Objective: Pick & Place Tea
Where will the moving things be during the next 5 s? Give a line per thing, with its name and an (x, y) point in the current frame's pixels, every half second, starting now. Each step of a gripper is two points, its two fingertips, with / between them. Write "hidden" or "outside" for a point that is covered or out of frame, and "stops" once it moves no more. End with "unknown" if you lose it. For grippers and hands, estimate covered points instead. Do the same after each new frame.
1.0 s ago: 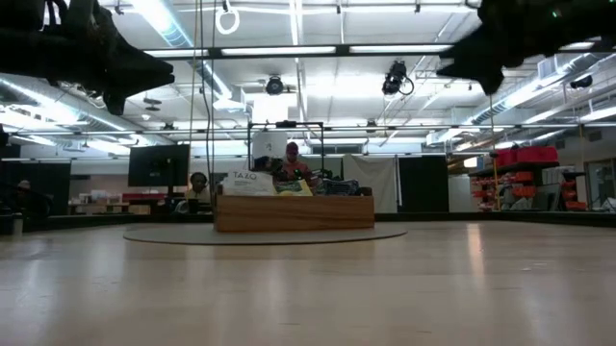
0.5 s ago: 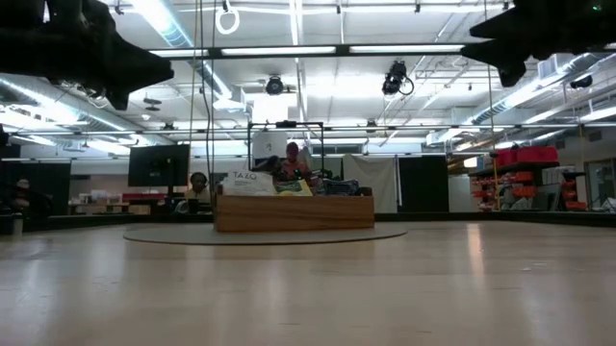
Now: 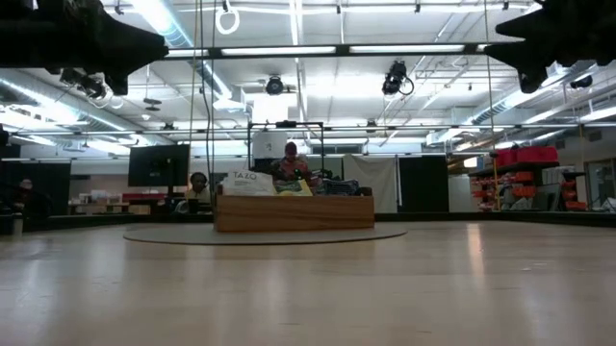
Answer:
robot's left gripper: (168, 50)/(165, 41) (157, 51)/(151, 41) (151, 59)/(143, 50) (149, 78)/(139, 70) stops
robot's right gripper: (496, 31)/(484, 52) (498, 41)/(483, 62) (497, 62)/(481, 82) stops

